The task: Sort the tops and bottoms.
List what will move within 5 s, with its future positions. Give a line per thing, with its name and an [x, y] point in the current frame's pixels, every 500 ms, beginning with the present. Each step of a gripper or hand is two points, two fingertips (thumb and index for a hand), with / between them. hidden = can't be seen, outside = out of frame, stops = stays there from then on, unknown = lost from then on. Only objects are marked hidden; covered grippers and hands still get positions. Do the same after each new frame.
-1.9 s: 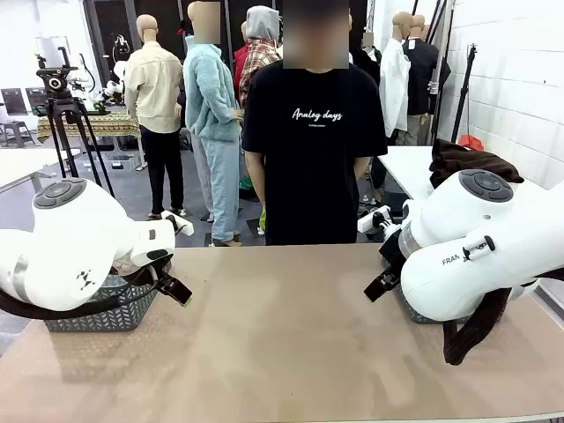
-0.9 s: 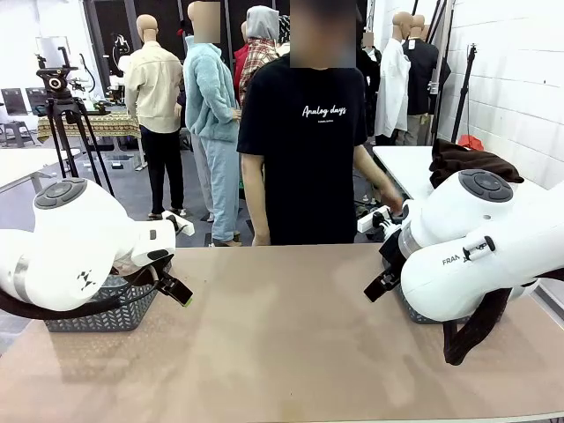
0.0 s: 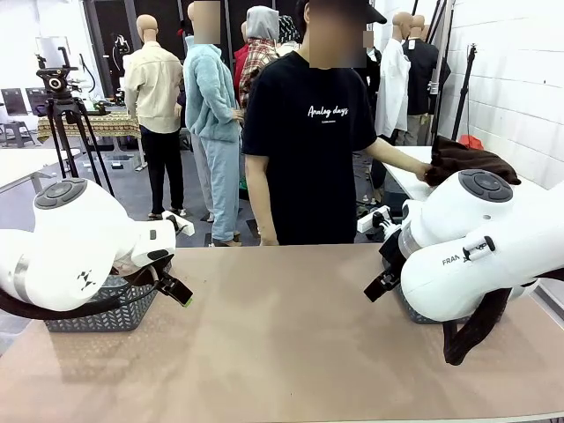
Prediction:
translucent white plastic basket: [469, 181] [423, 175] [364, 184] [306, 197] [292, 221] [287, 247] [284, 266] [274, 245] [274, 142] [363, 144] [460, 172]
brown garment: [471, 164] [425, 150] [360, 158] [313, 172] [297, 215] [288, 265] [281, 306] stops
black garment: hidden [413, 179] [365, 189] [306, 201] [291, 218] [286, 237] [283, 251] stops
hand on the left: [277, 255]/[270, 263] [366, 191]/[368, 208] [328, 184]/[334, 207] [264, 162]/[261, 183] [266, 177]/[258, 193] [284, 201]/[273, 213] [297, 218]/[285, 225] [281, 187]/[273, 196] [236, 102]/[239, 113] [326, 129]/[342, 156] [354, 160]/[368, 171]
hand on the right: [434, 167]/[432, 181] [380, 140]/[388, 148] [389, 144]/[397, 159] [347, 146]/[333, 137] [331, 176]/[315, 168] [327, 213]/[314, 216] [331, 241]/[319, 251] [341, 224]/[351, 234] [342, 169]/[363, 182] [398, 159]/[416, 156] [421, 173]/[435, 159]
robot's right gripper: [396, 278]/[369, 299] [396, 278]/[369, 299] [396, 278]/[369, 299] [396, 278]/[369, 299] [396, 278]/[369, 299] [396, 275]/[368, 296] [403, 225]/[371, 242] [455, 202]/[420, 216] [450, 205]/[415, 220] stops

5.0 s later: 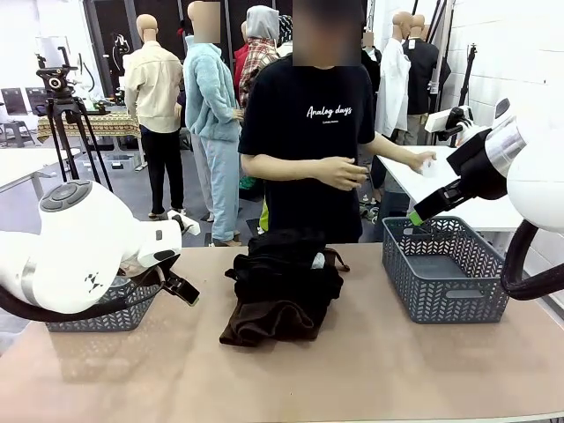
hand on the left: [354, 160]/[368, 171] [338, 178]/[348, 188] outside outside outside outside outside outside outside outside outside
hand on the right: [421, 173]/[435, 159] [414, 184]/[422, 165] outside outside outside outside outside outside outside outside outside
robot's left gripper: [195, 301]/[167, 284] [196, 302]/[168, 285] [194, 302]/[166, 286] [194, 302]/[167, 286] [194, 302]/[166, 286] [193, 302]/[166, 286] [192, 301]/[164, 285] [191, 301]/[164, 285] [186, 298]/[158, 281] [187, 298]/[159, 281] [185, 293]/[157, 277]

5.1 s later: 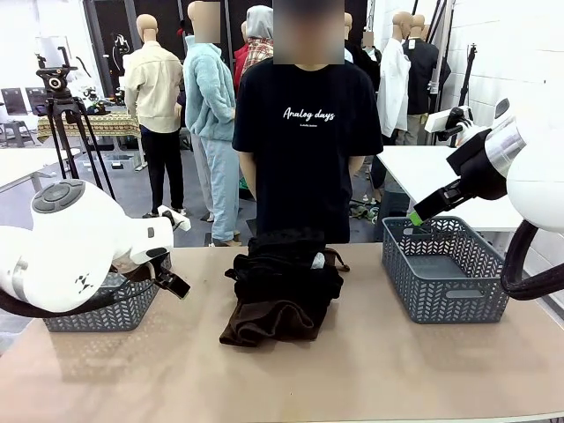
robot's left gripper: [185, 294]/[157, 277] [185, 295]/[157, 278] [180, 283]/[154, 266] [139, 241]/[114, 221] [100, 234]/[78, 216] [92, 230]/[70, 215] [92, 230]/[70, 215] [92, 226]/[69, 210] [142, 146]/[112, 122] [187, 161]/[160, 138] [213, 162]/[187, 141]
robot's right gripper: [450, 205]/[415, 220] [450, 205]/[415, 220] [450, 205]/[415, 220] [450, 205]/[415, 220] [450, 205]/[415, 220] [450, 205]/[415, 220] [450, 205]/[415, 220] [451, 205]/[416, 220] [462, 209]/[428, 218] stops

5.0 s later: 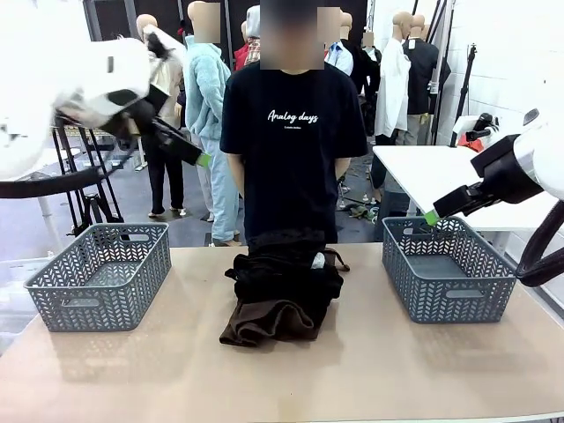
robot's left gripper: [213, 162]/[187, 141] [277, 190]/[254, 178] [280, 190]/[257, 179] [271, 187]/[242, 181] [287, 209]/[257, 204] [300, 227]/[269, 226] [296, 232]/[265, 233] [288, 235]/[256, 236] [291, 246]/[259, 248] [286, 249]/[266, 250] [277, 251]/[272, 251]

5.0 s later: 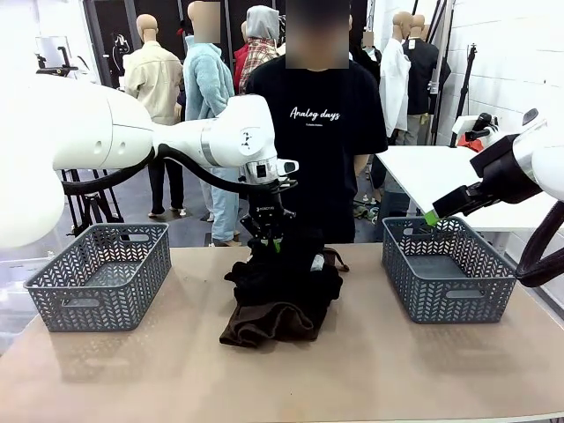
black garment: [283, 255] [282, 252] [277, 243] [263, 230] [259, 228] [254, 210] [251, 166] [256, 131] [256, 139] [256, 148] [256, 154]
robot's left gripper: [277, 251]/[272, 251] [277, 249]/[272, 249] [252, 214]/[247, 214] [230, 185]/[225, 185] [230, 195]/[225, 195] [225, 155]/[220, 155] [235, 79]/[230, 79] [239, 61]/[234, 62] stops

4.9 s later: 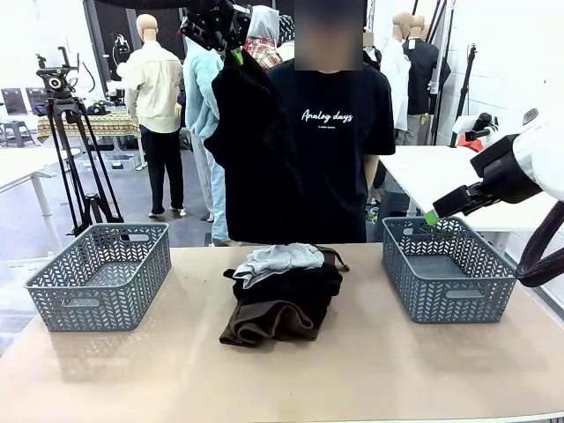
black garment: [256, 154] [256, 154] [256, 154] [256, 154] [256, 154] [256, 154] [256, 154] [256, 154] [265, 153] [334, 113] [348, 96]
hand on the right: outside outside [436, 181]/[447, 194] [435, 184]/[446, 197] [432, 180]/[443, 196] [429, 177]/[440, 195] stops
robot's left gripper: [239, 64]/[234, 64] [239, 64]/[234, 64] [239, 64]/[234, 64] [239, 64]/[234, 64] [239, 64]/[234, 64] [239, 64]/[234, 64] [239, 64]/[234, 64] [239, 64]/[234, 64] [248, 63]/[243, 64] outside outside
robot's right gripper: [463, 212]/[430, 220] [463, 212]/[430, 220] [463, 212]/[430, 220] [463, 212]/[430, 220] [463, 212]/[430, 220] [463, 212]/[430, 220] [473, 208]/[439, 215] outside outside outside outside

